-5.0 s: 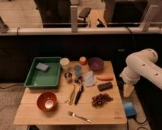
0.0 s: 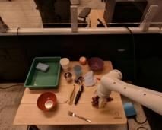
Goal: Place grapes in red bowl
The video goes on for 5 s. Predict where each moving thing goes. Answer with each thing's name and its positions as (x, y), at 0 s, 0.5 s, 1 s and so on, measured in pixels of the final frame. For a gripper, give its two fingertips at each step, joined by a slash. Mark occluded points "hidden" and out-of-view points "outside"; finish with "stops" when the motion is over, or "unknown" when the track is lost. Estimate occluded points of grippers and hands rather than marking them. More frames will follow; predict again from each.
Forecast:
bunch of dark red grapes: (101, 100) (99, 97) (97, 94) (95, 91) (93, 88) (90, 85) (88, 83) (86, 80) (83, 78) (81, 75) (75, 74)
robot's right gripper: (99, 105)/(93, 91) (97, 102)/(93, 93) (95, 94)/(95, 93) (93, 89)/(93, 88) (90, 83)/(90, 82) (89, 79)/(88, 78) (87, 76)/(87, 75) (86, 72)/(86, 71) (85, 69)/(84, 68) (82, 69)/(81, 68) (74, 68)/(73, 68)

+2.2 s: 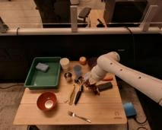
bunch of dark red grapes: (92, 87) (89, 84) (87, 82) (85, 79) (83, 76) (80, 74) (72, 74) (65, 76) (57, 78) (50, 83) (47, 86)
robot's right gripper: (90, 81)/(89, 80) (88, 78)/(88, 77) (87, 74)/(86, 73) (86, 71)/(85, 70) (84, 68)/(83, 67) (79, 69)/(78, 68) (70, 68)/(69, 68) (62, 70)/(61, 69) (53, 74)/(52, 73) (47, 79)/(46, 78) (43, 82)/(42, 81)

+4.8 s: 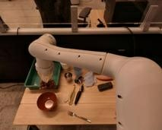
bunch of dark red grapes: (48, 85) (47, 87) (48, 88) (48, 89) (48, 89) (47, 89) (47, 91) (47, 100) (47, 102) stops
robot's right gripper: (44, 81)/(43, 81) (43, 84)/(41, 83) (43, 85)/(42, 84) (44, 85)/(43, 85) (44, 85)/(42, 85) (48, 88)/(37, 83) (49, 90)/(32, 81) stops

